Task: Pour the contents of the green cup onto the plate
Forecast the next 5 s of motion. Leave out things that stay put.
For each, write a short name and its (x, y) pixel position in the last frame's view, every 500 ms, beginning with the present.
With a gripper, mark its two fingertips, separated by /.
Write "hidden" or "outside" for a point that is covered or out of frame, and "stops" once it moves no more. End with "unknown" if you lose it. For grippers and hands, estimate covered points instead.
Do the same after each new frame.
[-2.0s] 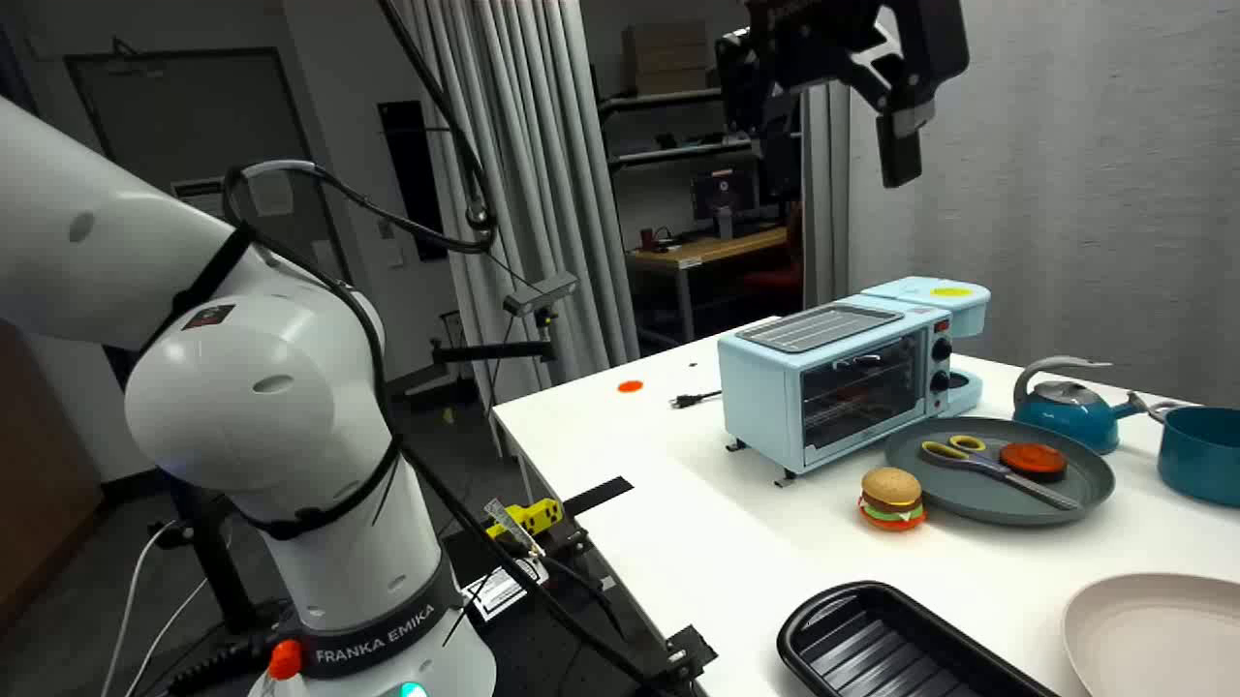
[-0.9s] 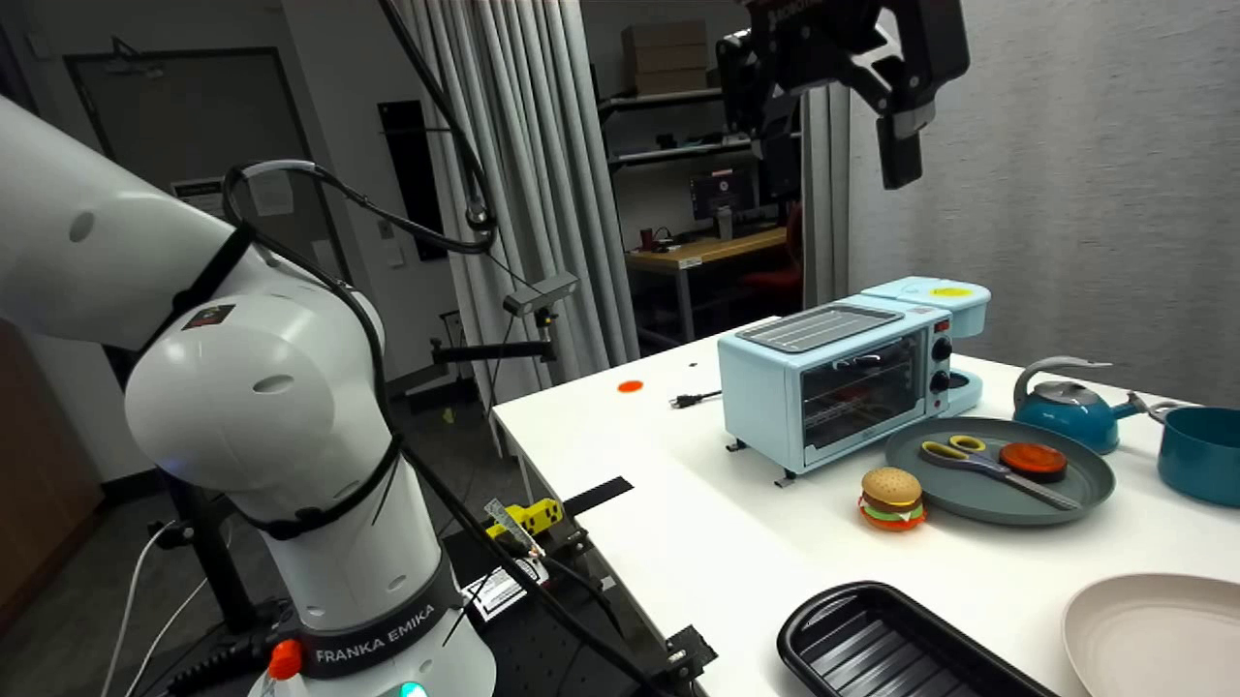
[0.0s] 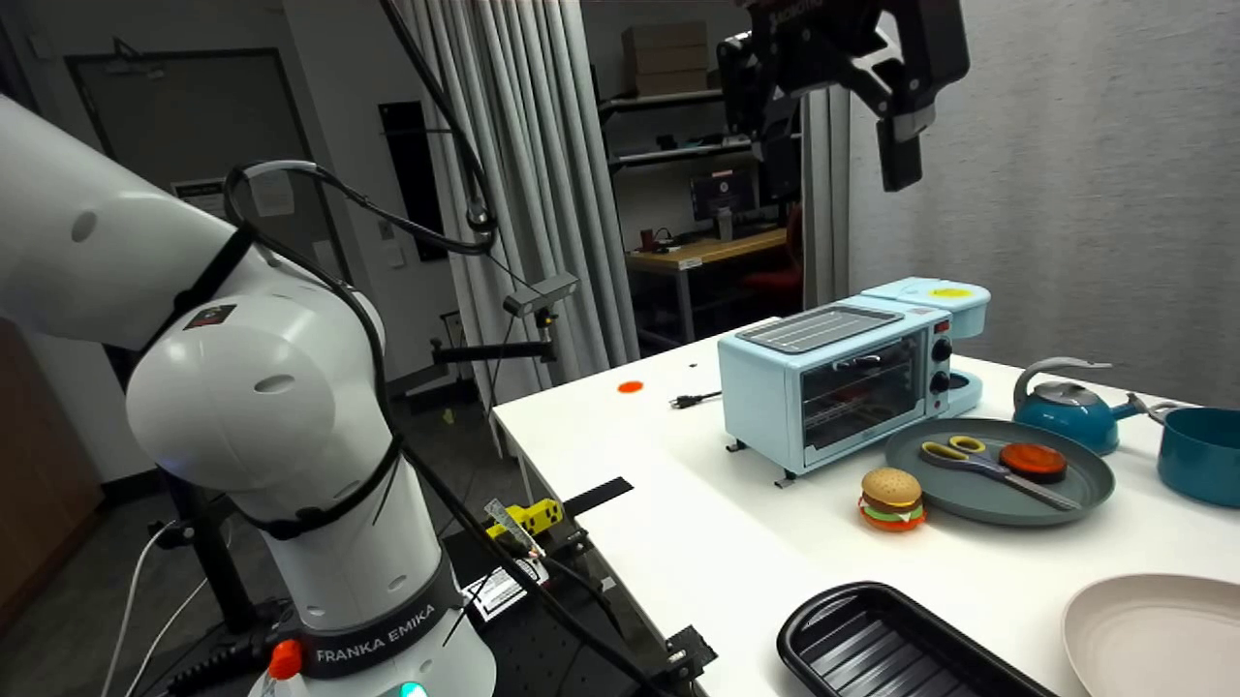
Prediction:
gripper: (906, 183)/(794, 192) (910, 260)/(802, 250) (1034, 399)/(901, 351) (1165, 590)/(998, 495) outside/(1084, 608) outside/(1109, 620) outside/(1091, 640) outside outside outside outside

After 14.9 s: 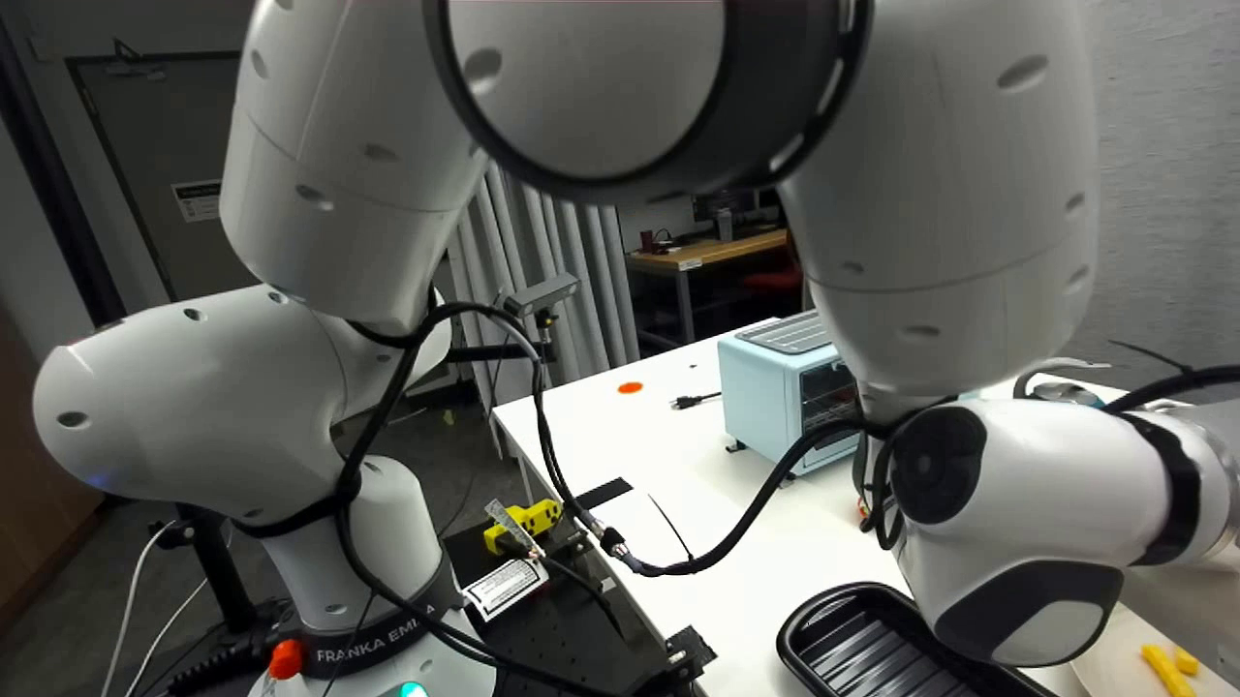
green cup: hidden hidden (1215, 486) (1095, 475) (1020, 498) (994, 523) (985, 544) (986, 582) (1007, 658) hidden hidden
gripper: outside outside outside (1134, 482)/(1061, 438) (1062, 522)/(993, 473) (1034, 550)/(962, 499) (1036, 562)/(957, 512) (1035, 612)/(946, 555) outside/(962, 630) outside outside

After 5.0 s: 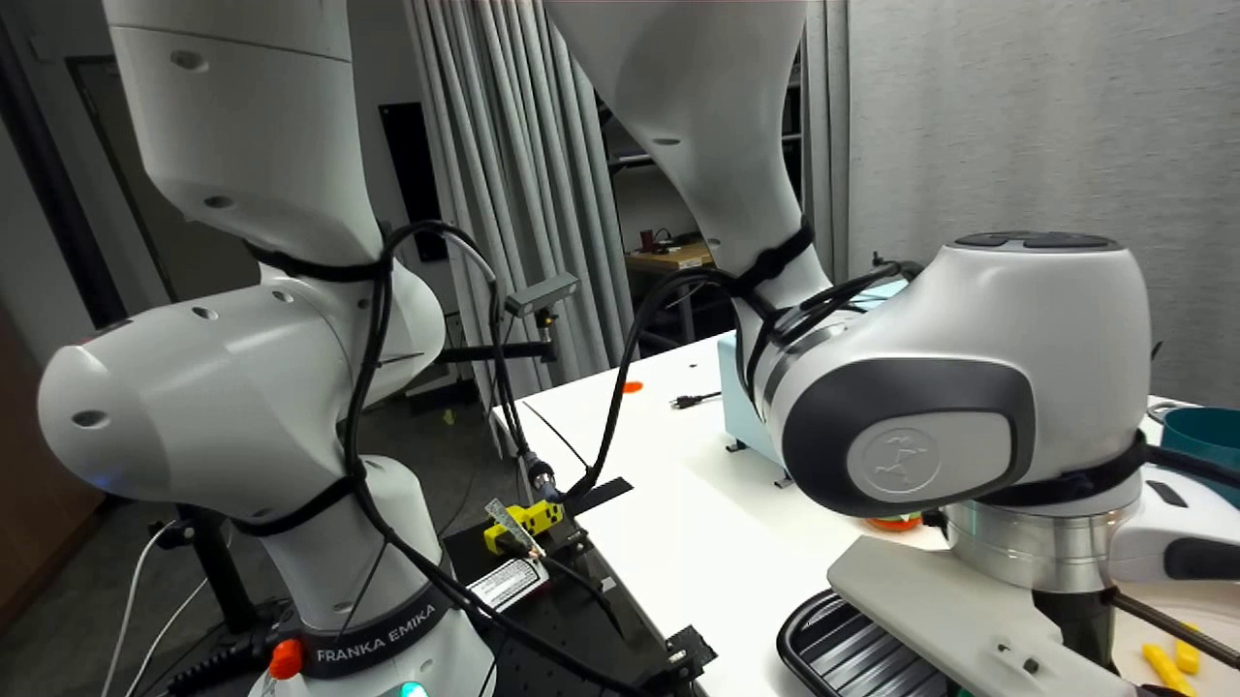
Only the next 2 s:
gripper: outside outside/(966, 679) (1184, 653)/(1033, 575) outside/(1110, 485) outside/(1128, 471)

